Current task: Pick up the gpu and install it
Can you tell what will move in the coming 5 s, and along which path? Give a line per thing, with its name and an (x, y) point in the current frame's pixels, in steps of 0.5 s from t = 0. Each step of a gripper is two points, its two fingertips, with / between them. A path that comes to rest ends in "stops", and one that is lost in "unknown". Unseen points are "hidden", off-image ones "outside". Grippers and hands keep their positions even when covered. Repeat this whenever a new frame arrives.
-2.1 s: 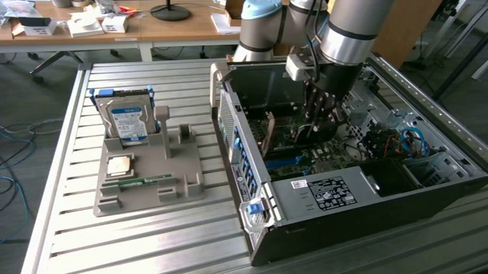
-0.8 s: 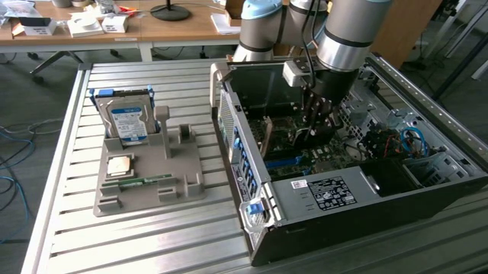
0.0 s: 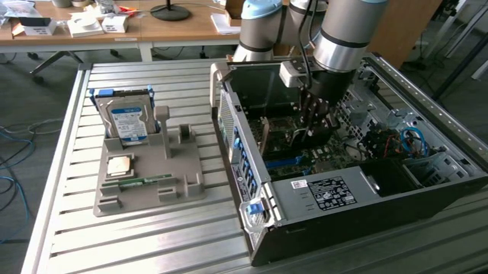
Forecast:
gripper: (305, 133)/(308, 138) (305, 134)/(308, 140) (304, 135)/(307, 140) (302, 136)/(305, 142) (301, 137)/(304, 142) (300, 138)/(303, 143) stops

